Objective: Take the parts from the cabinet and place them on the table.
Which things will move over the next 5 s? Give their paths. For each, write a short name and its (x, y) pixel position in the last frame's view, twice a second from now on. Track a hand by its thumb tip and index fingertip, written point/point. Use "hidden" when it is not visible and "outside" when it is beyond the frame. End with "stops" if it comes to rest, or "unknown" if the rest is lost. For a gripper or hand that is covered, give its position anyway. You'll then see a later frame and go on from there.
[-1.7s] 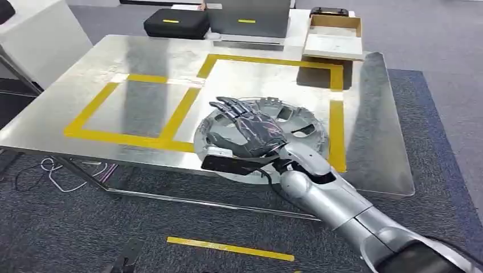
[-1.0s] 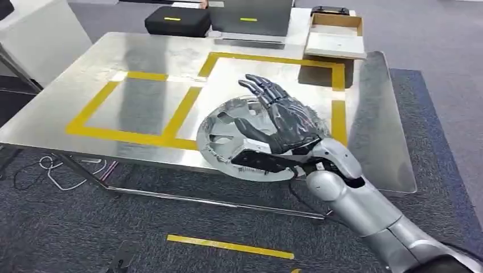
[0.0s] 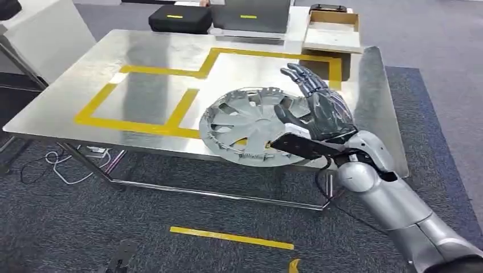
right robot hand: (276, 107)/(281, 69) (286, 106)/(291, 69) (296, 105)/(301, 68) (301, 106)/(306, 69) (305, 107)/(311, 70) (306, 109)/(315, 71) (300, 113)/(312, 72) (302, 114)/(317, 73) (305, 112)/(317, 71) stops
human hand on the right: outside outside outside outside outside outside outside outside (14, 123)/(26, 122) (48, 107)/(61, 108) (83, 95)/(96, 97)

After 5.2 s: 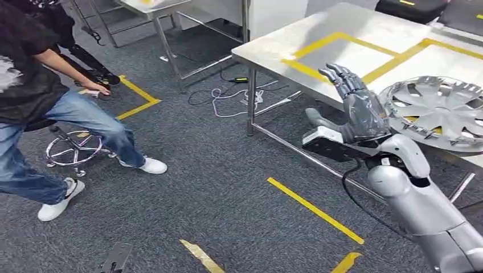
right robot hand: (307, 110)/(320, 70) (304, 108)/(316, 65) (303, 106)/(317, 65) (302, 108)/(314, 67) (303, 108)/(314, 66) (303, 109)/(313, 66) (300, 109)/(311, 67) (296, 112)/(309, 69) (296, 114)/(309, 71) (301, 114)/(311, 74) (304, 115)/(311, 77)
human hand on the left: outside (27, 19)/(39, 14) (56, 17)/(69, 13) (109, 8)/(123, 4) (155, 5)/(168, 1) (191, 5)/(202, 1) (243, 5)/(255, 1) (277, 7)/(291, 4) (291, 8)/(306, 6) (293, 9)/(308, 9) (310, 14)/(326, 13)
human hand on the right: (97, 91)/(109, 94) (133, 82)/(145, 85) (164, 78)/(175, 81) (196, 73)/(207, 76) (233, 70)/(243, 75) (263, 71)/(272, 75) (300, 75)/(309, 80) (318, 75)/(326, 80) (328, 74)/(336, 80) (332, 76)/(340, 83) (340, 82)/(348, 89)

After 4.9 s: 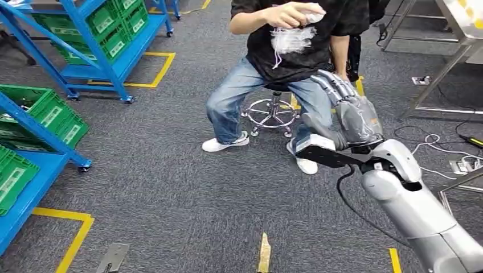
human hand on the left: (309, 13)/(325, 12) (315, 18)/(331, 19) (316, 22)/(333, 25) (307, 25)/(323, 29) (333, 27)/(350, 31) (386, 32)/(406, 37) (442, 42)/(457, 44) (475, 50)/(482, 47) outside outside outside
human hand on the right: (340, 81)/(347, 88) (343, 85)/(350, 92) (345, 89)/(351, 97) (343, 92)/(349, 100) (363, 102)/(370, 110) (397, 114)/(406, 123) (438, 129)/(448, 141) (468, 142)/(478, 155) outside outside outside

